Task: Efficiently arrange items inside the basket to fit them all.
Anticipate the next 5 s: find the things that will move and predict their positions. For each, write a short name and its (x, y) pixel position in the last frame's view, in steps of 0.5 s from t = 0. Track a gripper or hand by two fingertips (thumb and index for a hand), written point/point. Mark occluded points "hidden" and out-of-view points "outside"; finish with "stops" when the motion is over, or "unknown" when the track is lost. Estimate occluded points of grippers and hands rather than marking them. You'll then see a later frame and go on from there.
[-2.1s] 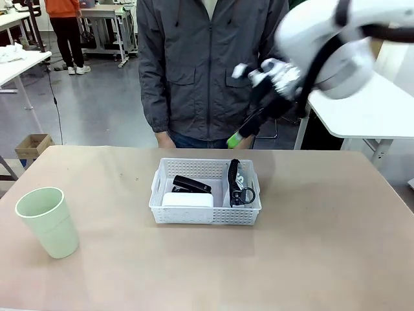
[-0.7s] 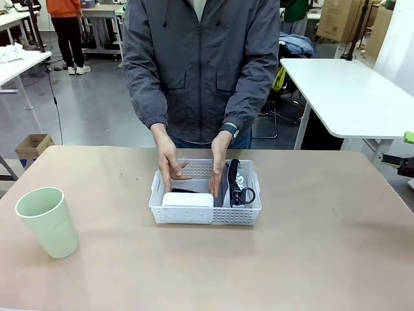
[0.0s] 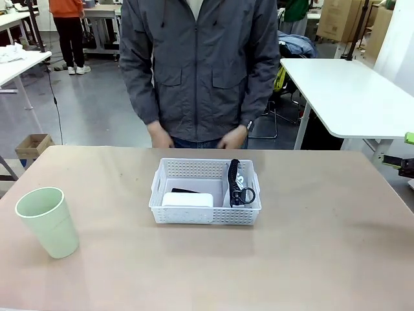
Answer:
hand on the left: (173, 147)/(171, 154) (146, 153)/(142, 160) (156, 152)/(152, 159) (157, 151)/(153, 158) (167, 151)/(163, 158) (175, 151)/(171, 158) stops
hand on the right: (219, 146)/(223, 154) (228, 152)/(232, 159) (230, 152)/(234, 159) (230, 153)/(233, 160) (238, 153)/(241, 160) (244, 154)/(248, 161) stops
robot's left gripper: outside outside outside outside outside outside outside outside outside/(2, 193) (14, 223)/(26, 191) (25, 230)/(39, 198)

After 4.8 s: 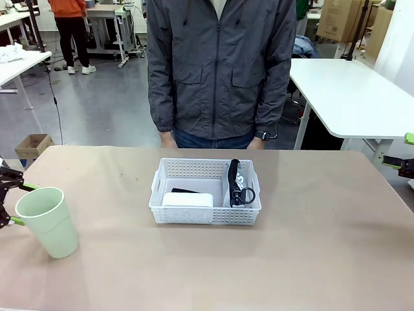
light green plastic cup: (49, 222) (49, 222) (49, 222) (49, 222) (50, 221) (50, 221) (53, 216) (52, 214) (46, 206) (44, 192) (40, 167)
robot's left gripper: (22, 223)/(34, 191) (25, 245)/(44, 212) (34, 250)/(54, 217) (42, 256)/(64, 223) (45, 253)/(67, 221) (42, 243)/(65, 210) (55, 227)/(66, 211) (53, 230)/(66, 212) (38, 225)/(59, 198) (46, 202)/(52, 197) (40, 177)/(51, 165)

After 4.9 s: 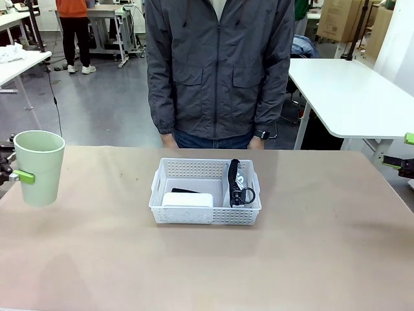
light green plastic cup: (39, 167) (42, 169) (44, 172) (50, 161) (85, 141) (149, 135) (180, 144) (194, 156) (194, 163) (192, 165) (191, 177)
robot's left gripper: (39, 178)/(50, 164) (40, 186)/(56, 166) (38, 184)/(54, 164) (38, 183)/(55, 163) (85, 146)/(94, 136) (152, 140)/(153, 130) (185, 153)/(185, 139) (198, 166)/(201, 150) (194, 173)/(198, 157) stops

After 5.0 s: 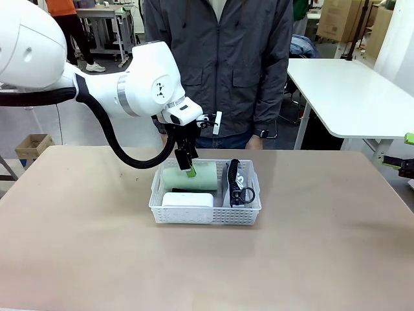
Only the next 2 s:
hand on the left: (179, 151)/(175, 158) (178, 152)/(174, 159) (176, 153)/(172, 160) (174, 154)/(170, 161) (171, 154)/(167, 161)
robot's left gripper: (192, 174)/(196, 157) (194, 171)/(197, 153) (169, 149)/(171, 139) (62, 131)/(69, 140) (21, 132)/(30, 152)

